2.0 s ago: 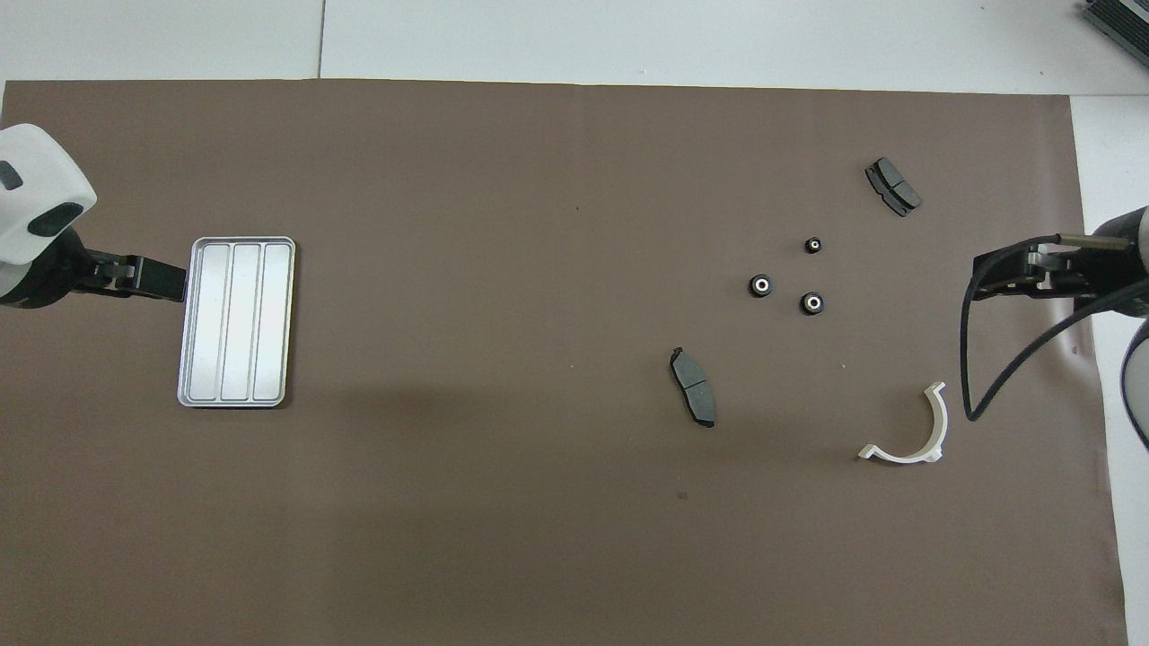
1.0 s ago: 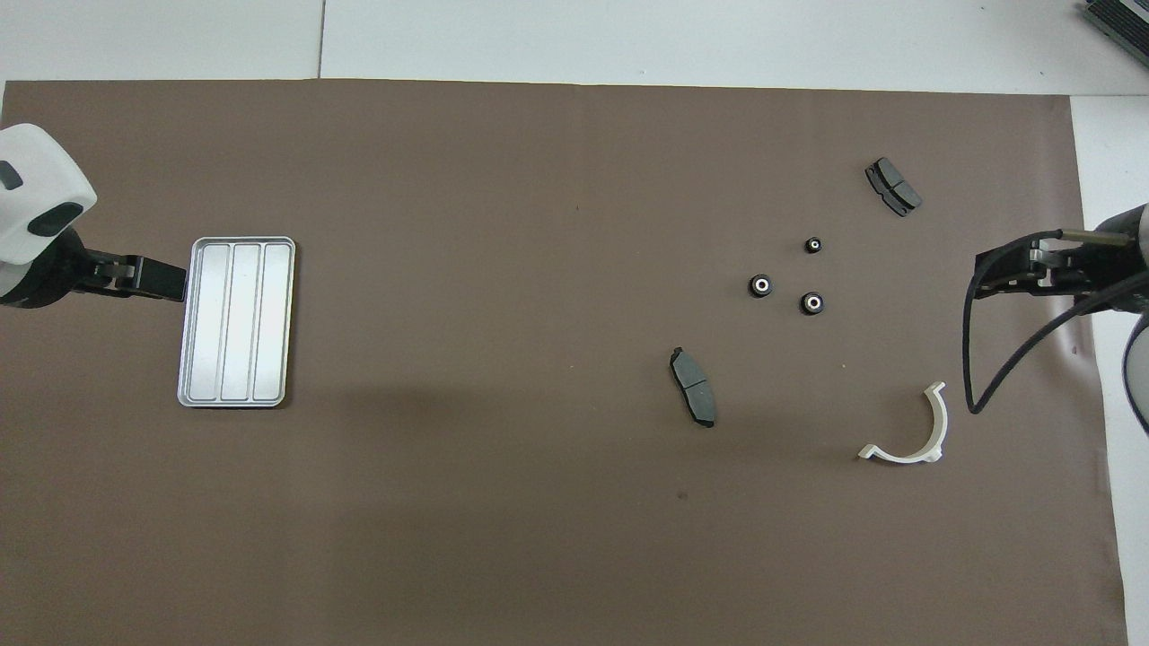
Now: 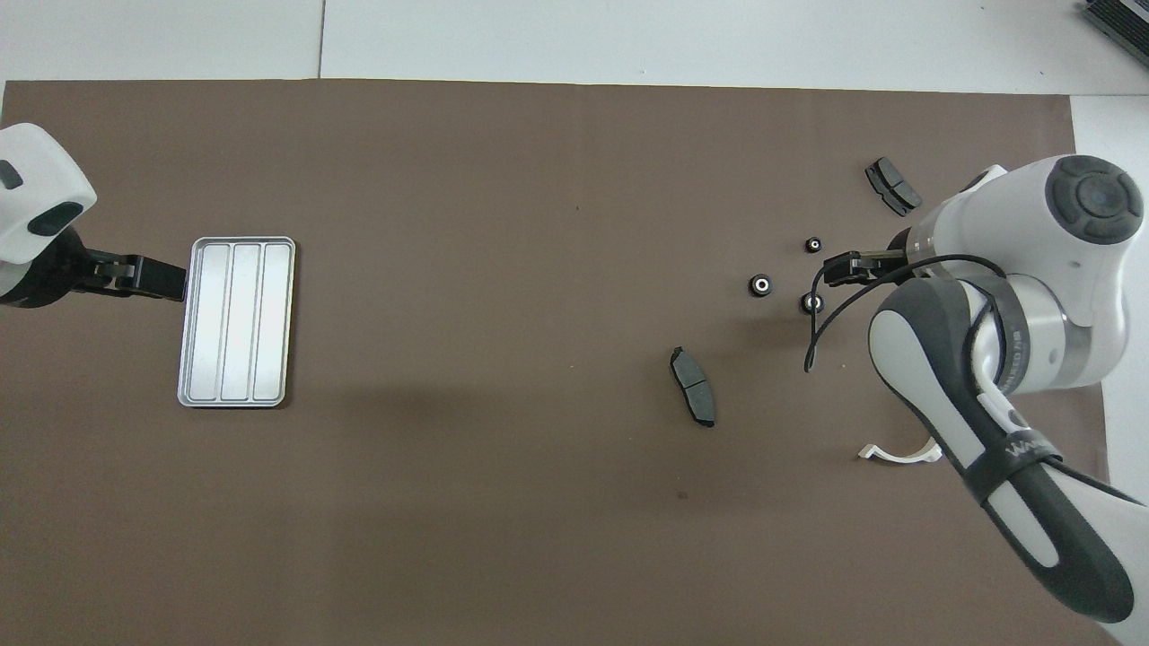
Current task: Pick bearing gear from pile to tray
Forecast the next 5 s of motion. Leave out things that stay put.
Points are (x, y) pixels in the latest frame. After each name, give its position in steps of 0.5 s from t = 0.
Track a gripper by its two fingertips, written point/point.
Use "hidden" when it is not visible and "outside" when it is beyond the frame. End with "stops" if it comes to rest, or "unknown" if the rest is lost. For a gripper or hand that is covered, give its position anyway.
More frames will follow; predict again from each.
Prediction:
robot's right gripper: (909, 279)/(840, 278) (867, 293)/(804, 294) (857, 300)/(796, 301) (845, 301)/(789, 302) (824, 296)/(799, 297) (827, 288)/(805, 288) (746, 285)/(721, 282) (627, 303)/(603, 299) (555, 326)/(532, 322) (544, 332)/(521, 328) (563, 331)/(504, 320)

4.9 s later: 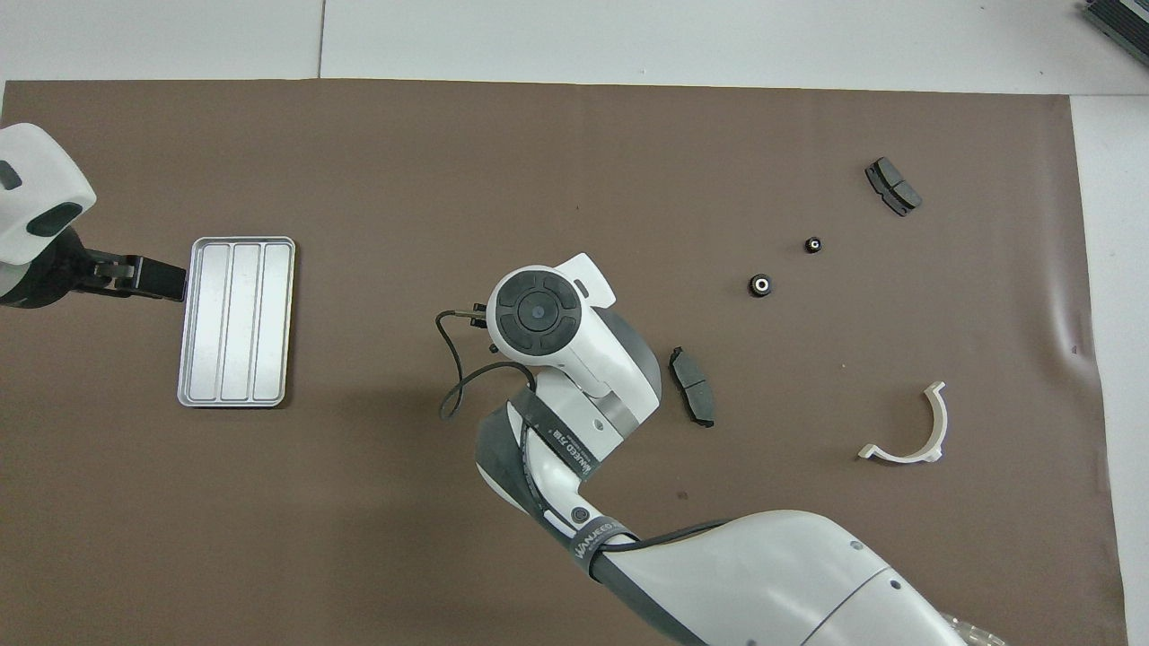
black bearing gear: hidden (533, 339) (533, 339) (533, 339) (533, 339) (533, 339) (533, 339) hidden hidden (327, 239) (218, 262)
robot's left gripper: (172, 286)/(78, 278) (176, 287)/(81, 278) (339, 296)/(252, 300) (475, 305)/(402, 315) (549, 303)/(486, 313) (551, 309)/(496, 319) (556, 325)/(511, 335) (550, 330)/(518, 336) (544, 330)/(522, 335) (391, 237)/(367, 245) (199, 249)/(174, 254)
robot's right gripper: (560, 332)/(505, 322) (646, 280)/(582, 264) (768, 256)/(704, 248) (801, 272)/(740, 269) (794, 283)/(735, 280) (774, 285)/(749, 283) (772, 284)/(750, 283) (756, 272)/(733, 270) (712, 274)/(688, 271) (669, 288)/(645, 284) (574, 318)/(550, 314)

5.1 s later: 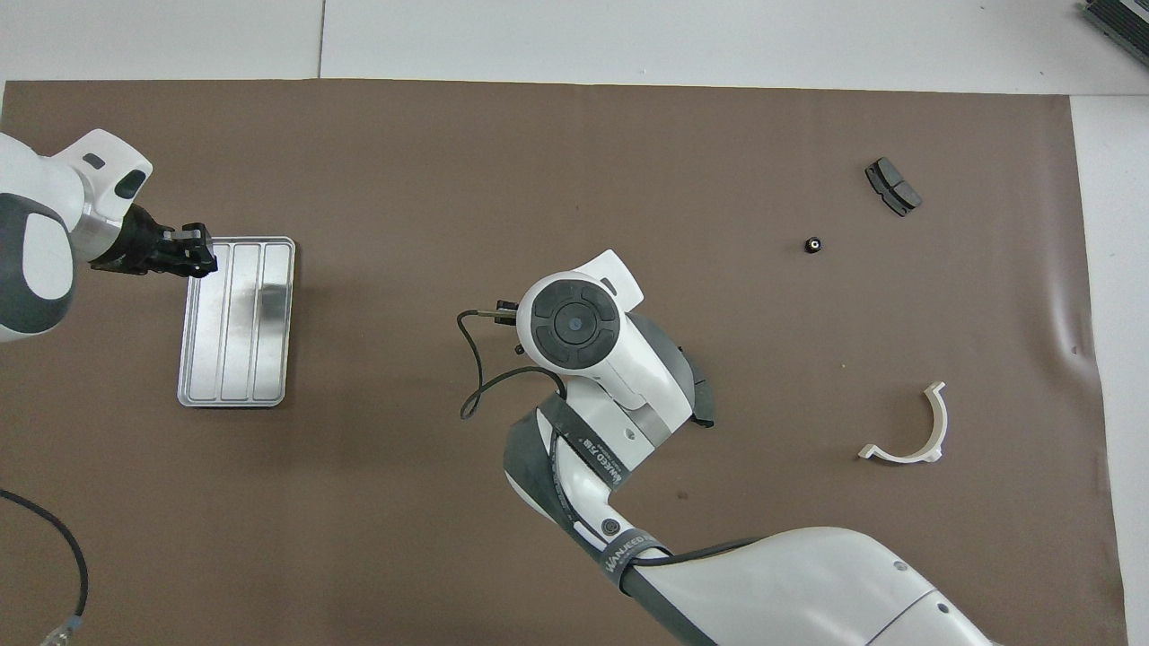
black bearing gear: (194, 267) (238, 310) (242, 310) hidden hidden (242, 310) (242, 310) (242, 310) (242, 310) hidden (242, 310)
black bearing gear: hidden hidden hidden (533, 332) (533, 332) (533, 332) hidden hidden hidden (456, 291) (319, 280)
robot's left gripper: (206, 258)/(182, 263) (244, 302)/(221, 306) (271, 267)/(207, 277) (439, 267)/(376, 285) (537, 288)/(476, 303) (555, 307)/(498, 318) (554, 310)/(507, 319) (550, 314)/(511, 321) (543, 318)/(522, 322) (484, 281)/(462, 286) (312, 265)/(289, 267)
robot's right gripper: (565, 320)/(541, 316) (551, 330)/(528, 327) (565, 331)/(516, 324) (630, 287)/(568, 273) (734, 274)/(670, 268) (818, 248)/(754, 254) (851, 235)/(790, 239) (844, 238)/(791, 242) (841, 234)/(796, 237) (820, 235)/(805, 236) (796, 229)/(780, 229)

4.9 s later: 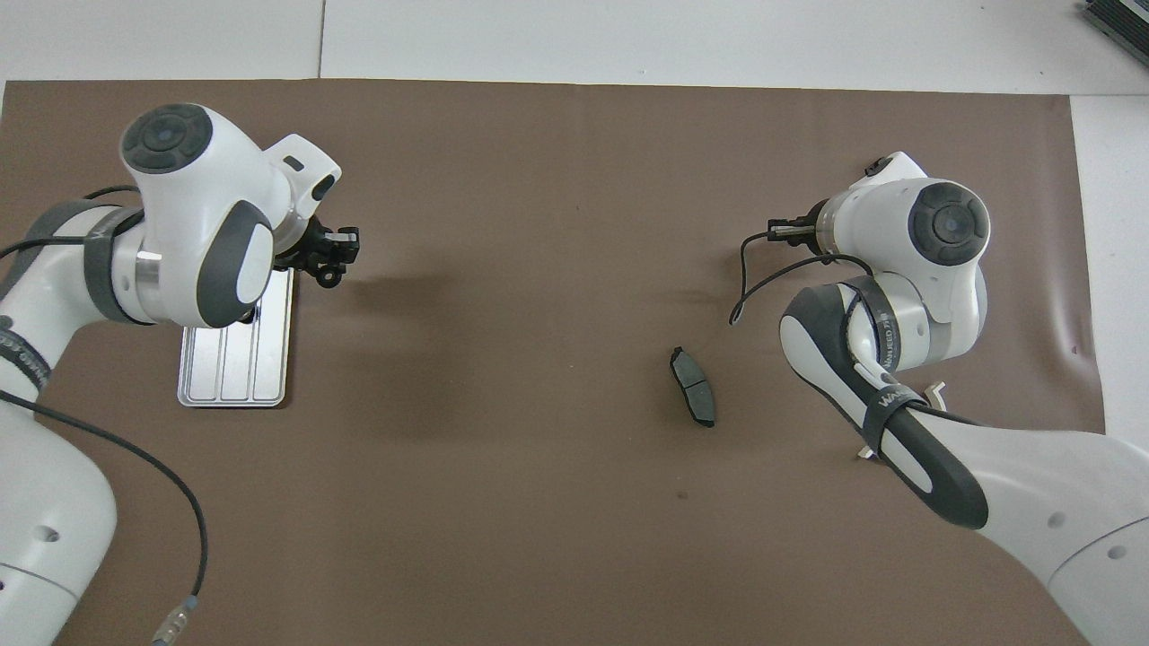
black bearing gear: (328, 275) (232, 329) (218, 346) (212, 360) (212, 361) hidden (212, 361) (212, 361) (212, 361) (212, 361) hidden
small black bearing gear: hidden hidden hidden hidden hidden (569, 314) (569, 314) (569, 314) hidden hidden (479, 271)
robot's left gripper: (328, 262)/(305, 264) (240, 316)/(217, 315) (218, 344)/(185, 340) (257, 305)/(192, 304) (427, 265)/(364, 283) (524, 261)/(468, 282) (575, 272)/(521, 289) (600, 301)/(552, 312) (593, 300)/(553, 309) (574, 298)/(559, 301) (498, 263)/(483, 267)
robot's right gripper: (802, 229)/(787, 230) (698, 249)/(683, 248) (605, 288)/(589, 287) (587, 305)/(566, 303) (643, 274)/(581, 263) (755, 250)/(690, 230) (846, 255)/(774, 235) (956, 265)/(873, 249) (1007, 283)/(916, 268) stops

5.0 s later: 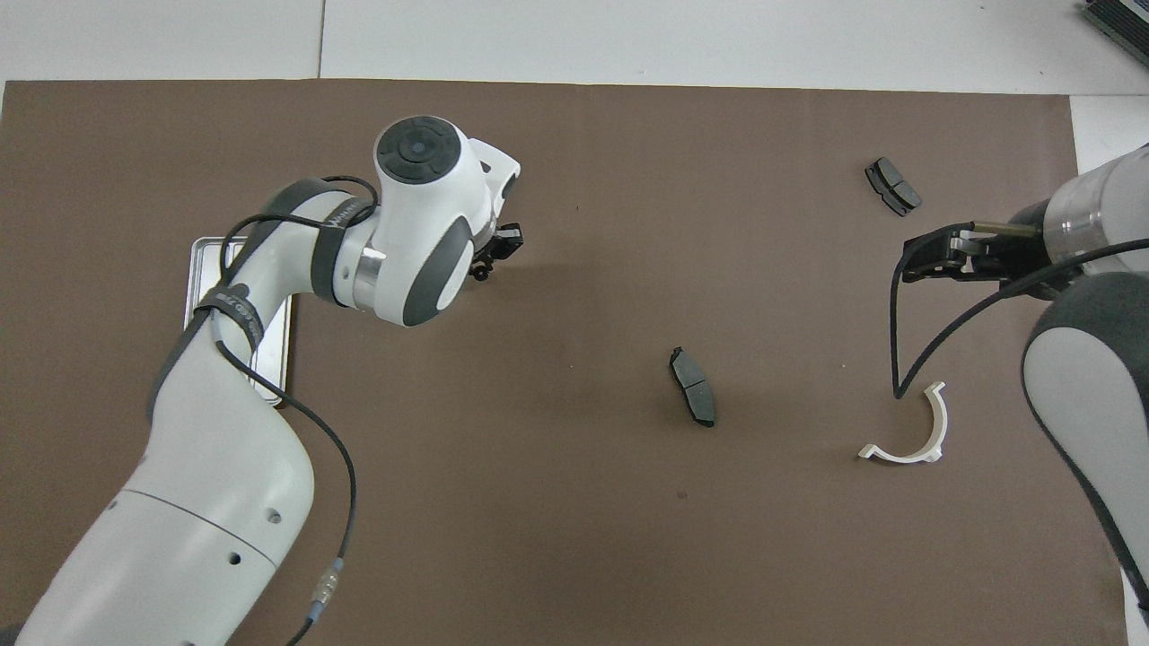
small black bearing gear: (479, 271) (340, 248) (294, 246) (202, 280) (183, 290) (202, 294) (212, 296) stops
robot's left gripper: (491, 261)/(476, 265) (280, 235)/(263, 236) (181, 255)/(164, 254) (186, 279)/(170, 278) (193, 279)/(178, 278) (210, 282)/(195, 282) (232, 277)/(175, 276) (213, 240)/(144, 238) (199, 230)/(127, 229) (137, 225)/(54, 228) (108, 223)/(12, 227)

